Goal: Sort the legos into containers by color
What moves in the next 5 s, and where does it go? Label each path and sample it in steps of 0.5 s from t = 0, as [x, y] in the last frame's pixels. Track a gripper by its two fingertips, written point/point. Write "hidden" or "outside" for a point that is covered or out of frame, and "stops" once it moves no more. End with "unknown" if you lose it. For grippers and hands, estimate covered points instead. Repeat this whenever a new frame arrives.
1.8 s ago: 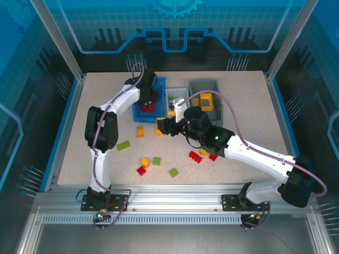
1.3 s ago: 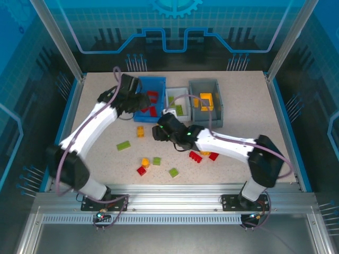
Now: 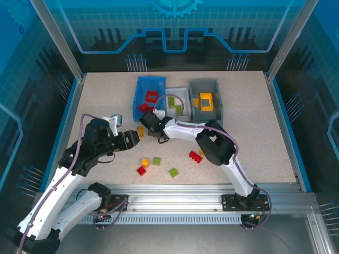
robot's left gripper: [131, 137]/[139, 135] [136, 137]/[144, 136] [182, 125]/[191, 126] [192, 122]/[201, 124] [180, 124]/[190, 125] [127, 143]/[135, 135] [121, 153]/[122, 142] [125, 150]/[122, 140] [125, 148]/[124, 143] [126, 148]/[124, 142] [120, 144]/[120, 139]
robot's right gripper: [154, 129]/[163, 129] [163, 133]/[171, 133] [202, 113]/[209, 114] [199, 109]/[206, 110] [200, 102]/[209, 102] [169, 143]/[178, 133] [151, 161]/[158, 147] [150, 163]/[157, 148] [151, 162]/[158, 148] [150, 161]/[158, 147] [160, 146]/[170, 135]

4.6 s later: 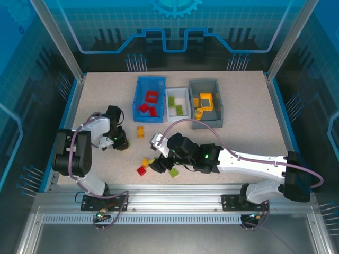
long green lego brick: [123, 145] [120, 140] hidden hidden hidden [177, 103] stops
robot's left gripper: [125, 147]/[124, 143] [121, 141]/[121, 136] [163, 105]/[167, 103] [174, 97]/[179, 95] [171, 98]/[180, 95] [147, 102]/[155, 98] [113, 142]/[123, 138] [113, 144]/[123, 140] [115, 143]/[125, 139] [162, 124]/[171, 122] [190, 128]/[199, 128]
robot's right gripper: [150, 161]/[158, 147] [166, 138]/[177, 128] [188, 119]/[202, 117] [191, 109]/[205, 109] [191, 111]/[205, 111] [166, 133]/[179, 128] [133, 136]/[148, 131] [134, 134]/[144, 131] [142, 134]/[147, 132] [195, 108]/[201, 108] [206, 114]/[212, 115]

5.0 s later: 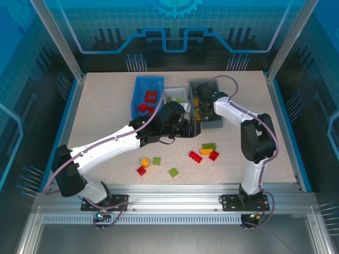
small red lego brick: [141, 171] [141, 171] hidden hidden hidden hidden hidden hidden [141, 115] stops
robot's left gripper: [190, 128]/[199, 128] [167, 140]/[177, 139] [132, 175]/[146, 171] [136, 175]/[149, 168] [138, 174]/[144, 171] [139, 151]/[144, 149] [143, 110]/[147, 108] [140, 110]/[149, 107] [136, 113]/[145, 109] [115, 156]/[123, 151] [114, 160]/[122, 155]
robot's right gripper: [206, 114]/[212, 115] [203, 109]/[214, 110] [171, 154]/[182, 146] [167, 166]/[176, 156] [167, 166]/[176, 156] [167, 156]/[177, 146] [161, 130]/[174, 123] [163, 130]/[177, 124] [156, 153]/[168, 143] [141, 171]/[147, 156] [141, 165]/[144, 158]

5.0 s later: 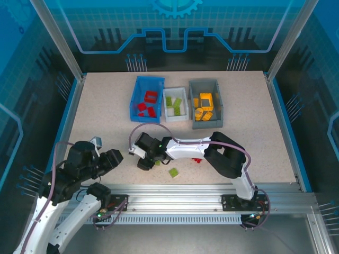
small green lego brick: [157, 161] [157, 161] [157, 161] [157, 161] [157, 161] [157, 161] [157, 161] hidden hidden hidden [174, 112]
robot's left gripper: [114, 160]/[122, 155] [132, 145]/[139, 139] [177, 124]/[185, 122] [192, 124]/[201, 124] [191, 126]/[201, 126] [162, 146]/[174, 145] [149, 158]/[163, 160] [154, 162]/[160, 162] [170, 123]/[175, 122] [173, 109]/[178, 108] [171, 109]/[179, 108]
robot's right gripper: [141, 165]/[144, 158] [163, 130]/[168, 125] [204, 107]/[210, 106] [197, 95]/[202, 95] [194, 94]/[203, 95] [192, 99]/[202, 98] [182, 166]/[193, 158] [182, 168]/[193, 160] [190, 138]/[203, 134] [193, 123]/[206, 121] [192, 124]/[206, 123]

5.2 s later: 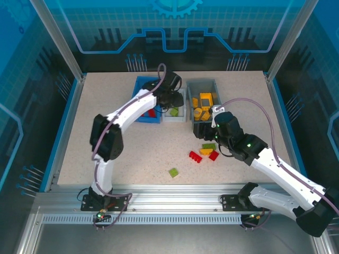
curved yellow lego brick: [206, 151] [206, 151] [206, 151] [206, 151] hidden hidden [207, 148] [207, 149] [206, 151] [205, 149] [203, 140]
robot's left gripper: [171, 105]/[179, 103] [165, 130]/[173, 127] [169, 152]/[177, 150] [168, 150]/[177, 148] [168, 149]/[177, 147] [168, 149]/[177, 147] [168, 149]/[177, 147] [170, 149]/[179, 147] [172, 149]/[181, 147] [173, 149]/[182, 147] [177, 144]/[186, 142]
robot's right gripper: [196, 125]/[210, 123] [201, 137]/[213, 133] [206, 147]/[219, 143] [204, 144]/[218, 142] [206, 151]/[215, 147] [205, 153]/[214, 147] [200, 143]/[206, 139] [201, 146]/[208, 143] [202, 150]/[208, 147] [201, 148]/[205, 146] [201, 136]/[204, 135]

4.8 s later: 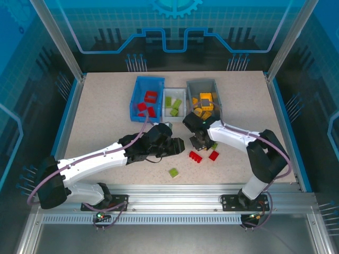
curved yellow lego brick: [203, 146] [203, 131] [203, 116] [203, 113] [203, 114] [203, 114] [203, 114] [203, 114] [203, 114] hidden hidden
long red lego brick: [195, 157] [195, 157] [195, 157] [195, 157] [195, 157] [178, 136] [161, 116] [147, 100] [149, 105] stops
robot's left gripper: [174, 148]/[183, 146] [186, 133]/[195, 132] [193, 128]/[202, 128] [188, 137]/[197, 135] [191, 163]/[200, 156] [196, 160]/[199, 158] [156, 118]/[159, 115] [145, 102]/[148, 100] [142, 107]/[151, 102] [172, 143]/[183, 142] [179, 156]/[190, 158]
robot's right gripper: [201, 145]/[204, 143] [208, 114]/[211, 113] [201, 108]/[206, 107] [204, 102]/[214, 102] [207, 133]/[219, 130] [207, 138]/[218, 135] [183, 143]/[192, 135] [154, 128]/[165, 119] [182, 120]/[195, 116] [205, 143]/[219, 140] [204, 144]/[216, 139]

